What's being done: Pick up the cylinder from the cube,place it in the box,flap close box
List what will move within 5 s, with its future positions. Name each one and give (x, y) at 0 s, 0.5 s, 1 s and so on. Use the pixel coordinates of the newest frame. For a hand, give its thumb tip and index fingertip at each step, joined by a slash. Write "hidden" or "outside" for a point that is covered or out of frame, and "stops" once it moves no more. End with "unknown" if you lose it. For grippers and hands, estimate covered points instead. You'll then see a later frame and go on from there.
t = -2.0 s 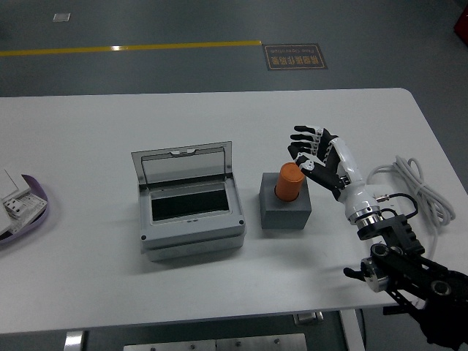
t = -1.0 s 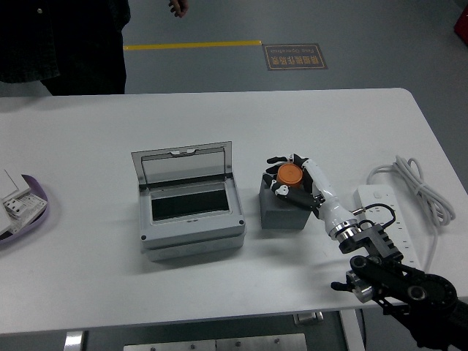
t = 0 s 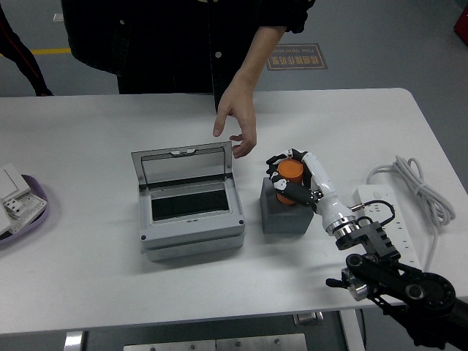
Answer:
orange cylinder: (289, 181) (246, 165) (214, 190) (207, 197) (194, 194) (187, 200) (180, 203) (186, 201) stops
transparent hinged box lid: (184, 165) (184, 165) (187, 163) (189, 162) (189, 162) (189, 162) (189, 162) (189, 162) (189, 165) (189, 172) (189, 190)
black and white robot hand: (271, 171)/(267, 162) (221, 156)/(214, 152) (194, 205)/(183, 195) (188, 212)/(179, 202) (176, 208)/(165, 198) (166, 215)/(154, 200) (150, 224)/(143, 189) (137, 169)/(132, 128) (170, 156)/(170, 122) (189, 190)/(182, 155) (194, 213)/(188, 180)
human hand on the left: outside outside outside outside outside outside outside outside (173, 139)/(145, 175) (169, 144)/(141, 180) (166, 151)/(136, 188)
human hand on the right: (216, 135)/(235, 156) (219, 150)/(235, 167) (227, 159)/(246, 175) (227, 164)/(245, 180) (229, 166)/(244, 183) (229, 171)/(242, 187) (229, 171)/(241, 187) (229, 165)/(243, 183) (222, 150)/(241, 182) (220, 154)/(242, 179) (219, 161)/(245, 179)

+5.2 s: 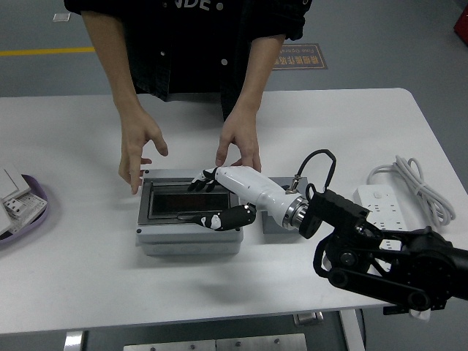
black and white robot hand: (192, 219)/(189, 189) (219, 171)/(219, 143) (266, 108)/(269, 88) (292, 89)/(293, 75) (298, 84)/(301, 67) (304, 82)/(306, 66) (318, 75)/(322, 59) (327, 71)/(331, 55) (345, 70)/(349, 54) (355, 76)/(361, 60) (358, 81)/(365, 66)
human hand on the left: (165, 154)/(135, 193) (68, 58)/(64, 81) outside outside outside outside outside outside outside outside outside
human hand on the right: (219, 165)/(246, 180) (159, 96)/(169, 106) outside outside outside outside outside outside outside outside outside

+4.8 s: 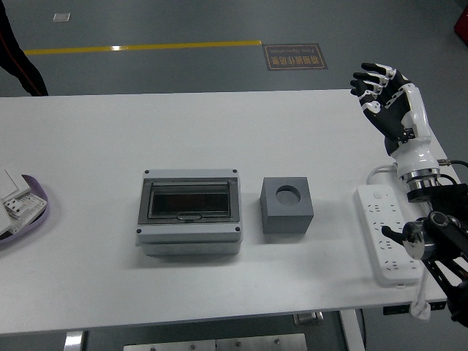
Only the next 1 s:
black and white robot hand: (355, 81)/(362, 66) (361, 82)/(370, 67) (344, 87)/(350, 71)

